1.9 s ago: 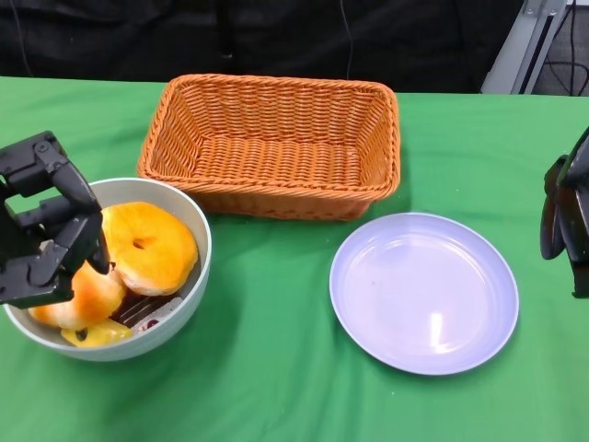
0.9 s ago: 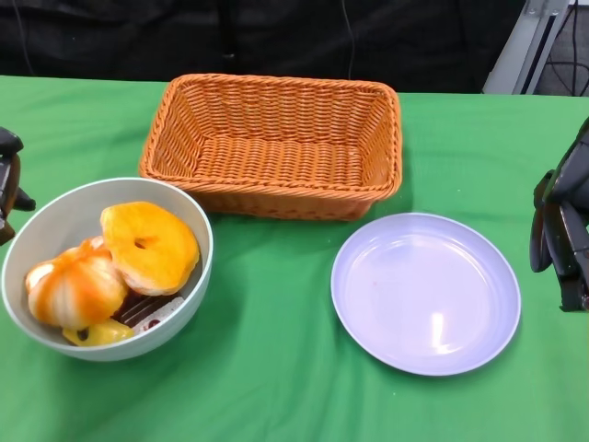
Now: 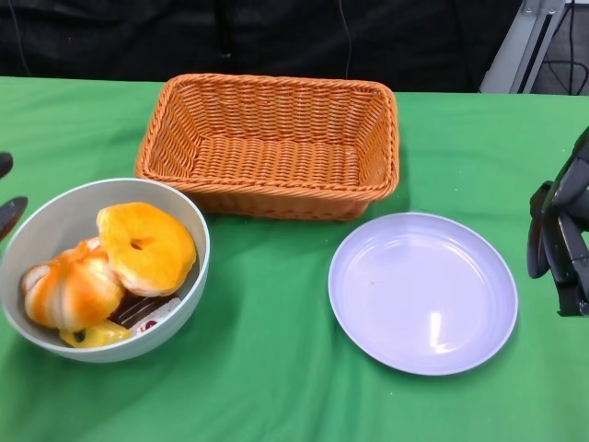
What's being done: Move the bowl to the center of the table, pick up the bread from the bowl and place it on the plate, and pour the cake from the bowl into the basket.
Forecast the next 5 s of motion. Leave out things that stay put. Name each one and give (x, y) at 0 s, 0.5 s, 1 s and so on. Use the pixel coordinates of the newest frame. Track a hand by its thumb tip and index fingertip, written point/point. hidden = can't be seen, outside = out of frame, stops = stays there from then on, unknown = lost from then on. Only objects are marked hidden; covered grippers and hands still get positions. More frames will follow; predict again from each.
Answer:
pale grey bowl: (107, 269) (107, 269) (127, 270) (153, 270) (189, 268) (212, 270) (220, 271) (218, 273) (211, 275) stops
striped ring bread: (75, 284) (75, 284) (98, 288) (125, 289) (160, 289) (188, 294) (200, 297) (199, 300) (192, 302) stops
golden ring bread: (149, 248) (149, 248) (162, 245) (183, 243) (213, 242) (229, 241) (235, 240) (232, 242) (227, 243) stops
yellow cake slice: (97, 331) (97, 331) (125, 334) (155, 335) (190, 334) (222, 334) (236, 333) (238, 334) (233, 336) stops
chocolate cake slice: (147, 310) (147, 310) (174, 307) (200, 306) (230, 303) (253, 298) (262, 296) stops
left robot hand: (24, 201)/(10, 159) (29, 225)/(6, 190) (54, 240)/(41, 227) (75, 240)/(69, 233) (102, 239)/(96, 235) (128, 253)/(120, 250) (140, 266)/(137, 259) (137, 286)/(136, 258) (109, 285)/(128, 246) (106, 238)/(127, 218) (105, 222)/(123, 207)
right robot hand: (544, 217)/(543, 211) (543, 220)/(542, 213) (537, 222)/(535, 215) (536, 224)/(534, 217) (533, 227)/(532, 220) (532, 229)/(530, 222) (530, 231)/(528, 224) (528, 233)/(526, 227) (528, 239)/(525, 232) (490, 268)/(475, 248) (425, 294)/(399, 241)

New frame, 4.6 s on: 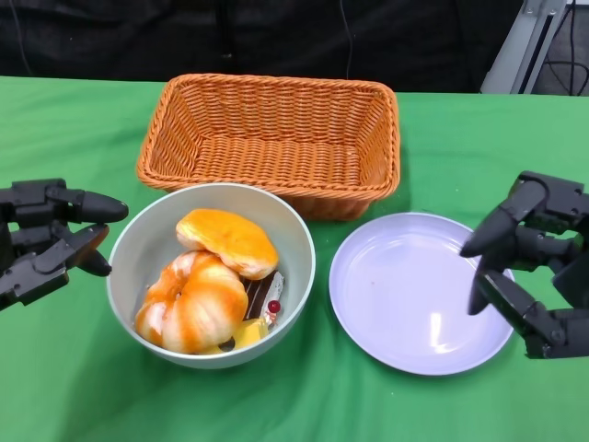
striped ring bread: (192, 302) (192, 302) (192, 302) (192, 302) (192, 302) (192, 302) (192, 302) (192, 302) (190, 302) (187, 302) (174, 302)
yellow cake slice: (233, 336) (233, 336) (233, 336) (233, 336) (233, 336) (233, 336) (233, 336) (233, 336) (231, 337) (229, 337) (218, 338)
chocolate cake slice: (260, 297) (260, 297) (260, 297) (260, 297) (260, 297) (260, 297) (260, 297) (259, 303) (257, 306) (256, 307) (248, 310)
left robot hand: (106, 227)/(126, 212) (104, 220)/(123, 205) (103, 213)/(119, 199) (103, 214)/(120, 201) (103, 216)/(121, 204) (98, 213)/(115, 200) (100, 214)/(116, 202) (100, 218)/(115, 207) stops
right robot hand: (480, 275)/(462, 252) (411, 299)/(383, 238) (341, 322)/(305, 223) (285, 311)/(253, 203) (246, 303)/(222, 209) (231, 322)/(209, 229) (226, 321)/(200, 228) (239, 306)/(215, 218) (237, 301)/(215, 218) (230, 300)/(211, 221) (218, 306)/(199, 230)

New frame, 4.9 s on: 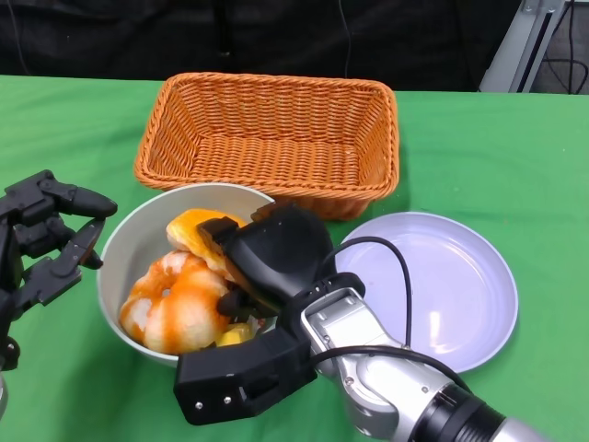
striped ring bread: (175, 302) (171, 301) (171, 301) (169, 302) (167, 303) (169, 304) (170, 303) (170, 303) (170, 303) (170, 299) (170, 291)
yellow cake slice: (219, 338) (214, 339) (214, 339) (211, 340) (205, 341) (206, 341) (206, 341) (206, 341) (206, 341) (206, 338) (206, 334)
left robot hand: (100, 219)/(116, 208) (100, 219)/(116, 209) (100, 220)/(116, 210) (100, 220)/(116, 211) (99, 222)/(114, 213) (98, 225)/(111, 215) stops
right robot hand: (219, 306)/(200, 230) (214, 305)/(194, 231) (214, 304)/(194, 233) (211, 300)/(190, 239) (212, 298)/(190, 242) (219, 271)/(198, 235) (224, 262)/(201, 237) (227, 258)/(206, 236) (223, 284)/(198, 211) (222, 297)/(195, 204) (222, 300)/(196, 208)

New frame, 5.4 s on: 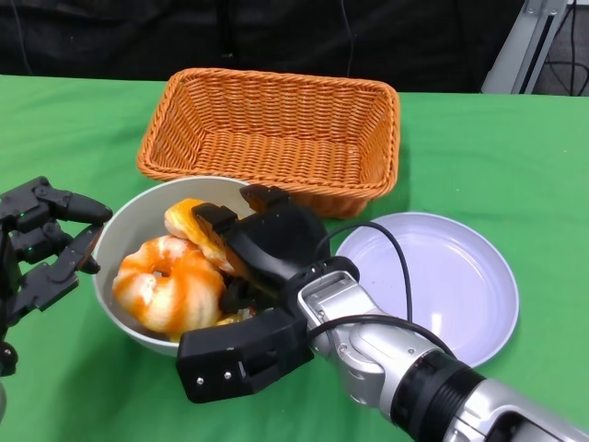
golden ring bread: (214, 238) (207, 241) (205, 243) (210, 243) (200, 232) (202, 231) (206, 233) (213, 236) stops
left robot hand: (99, 225)/(111, 215) (101, 226)/(113, 216) (102, 225)/(113, 216) (100, 223)/(111, 215) (99, 221)/(110, 212) (98, 221)/(109, 212) (98, 222)/(109, 213) (99, 224)/(110, 215) (98, 223)/(108, 214) (95, 223)/(106, 213) (91, 217)/(101, 206)
right robot hand: (222, 302)/(196, 212) (217, 302)/(188, 223) (216, 303)/(185, 228) (219, 301)/(189, 230) (210, 280)/(185, 230) (217, 268)/(193, 231) (229, 260)/(204, 233) (237, 249)/(214, 229) (245, 284)/(214, 253) (238, 324)/(195, 259) (217, 326)/(174, 251)

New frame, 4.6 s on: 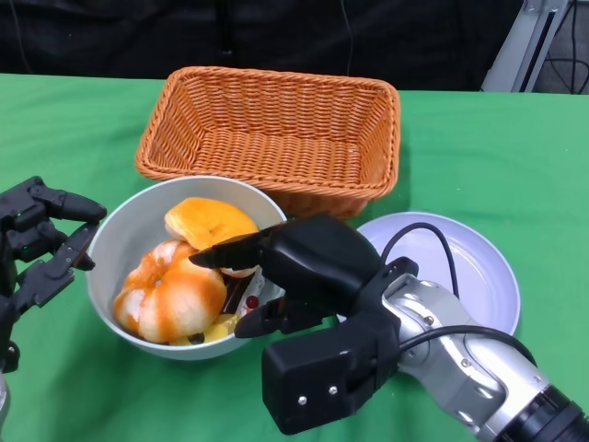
striped ring bread: (169, 292) (169, 292) (168, 293) (162, 289) (158, 288) (158, 287) (164, 288) (166, 288) (166, 288) (181, 272) (195, 253)
golden ring bread: (214, 237) (214, 237) (209, 238) (201, 236) (197, 235) (197, 235) (204, 236) (206, 236) (210, 238) (229, 234) (252, 233)
chocolate cake slice: (241, 294) (241, 294) (241, 294) (241, 294) hidden hidden (241, 298) (241, 298) (239, 304) (243, 309) (247, 312)
left robot hand: (95, 223)/(106, 213) (90, 216)/(100, 205) (82, 208)/(91, 197) (83, 201)/(93, 190) (83, 197)/(94, 186) (87, 196)/(97, 185) (89, 197)/(100, 186) (91, 197)/(102, 187) (90, 200)/(102, 189) (86, 199)/(97, 188) (82, 200)/(93, 189)
right robot hand: (236, 331)/(190, 259) (217, 326)/(174, 253) (216, 325)/(173, 259) (203, 330)/(156, 243) (193, 327)/(147, 238) (193, 325)/(146, 230) (200, 313)/(157, 241) (200, 313)/(160, 243) (198, 311)/(162, 248) (216, 295)/(181, 232) (232, 280)/(201, 212)

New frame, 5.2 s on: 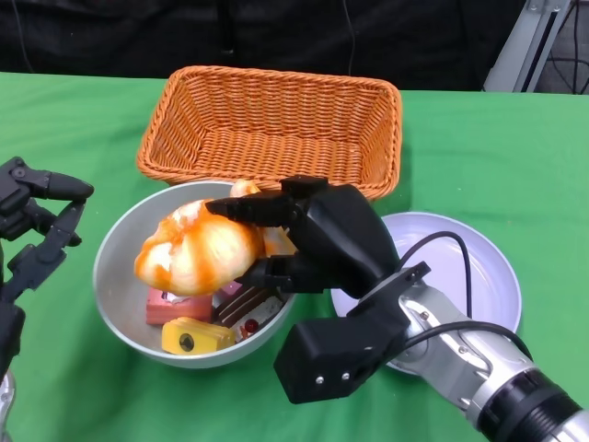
striped ring bread: (198, 249) (196, 240) (179, 242) (181, 219) (187, 199) (190, 189) (190, 186) (192, 178) (200, 163) (211, 150) (217, 146)
golden ring bread: (260, 234) (260, 240) (247, 248) (249, 245) (259, 244) (258, 246) (252, 248) (253, 242) (256, 233) (260, 227) (264, 227)
left robot hand: (81, 201)/(92, 191) (82, 207)/(93, 195) (85, 208)/(96, 196) (85, 208)/(96, 196) (86, 209)/(97, 197) (86, 209)/(97, 198) stops
right robot hand: (235, 276)/(207, 206) (236, 274)/(211, 198) (221, 275)/(194, 199) (218, 255)/(200, 179) (218, 233)/(207, 164) (218, 223)/(214, 158) (217, 221)/(217, 157) (219, 214)/(219, 150) (226, 201)/(230, 138) (237, 190)/(244, 127) (244, 189)/(252, 123)

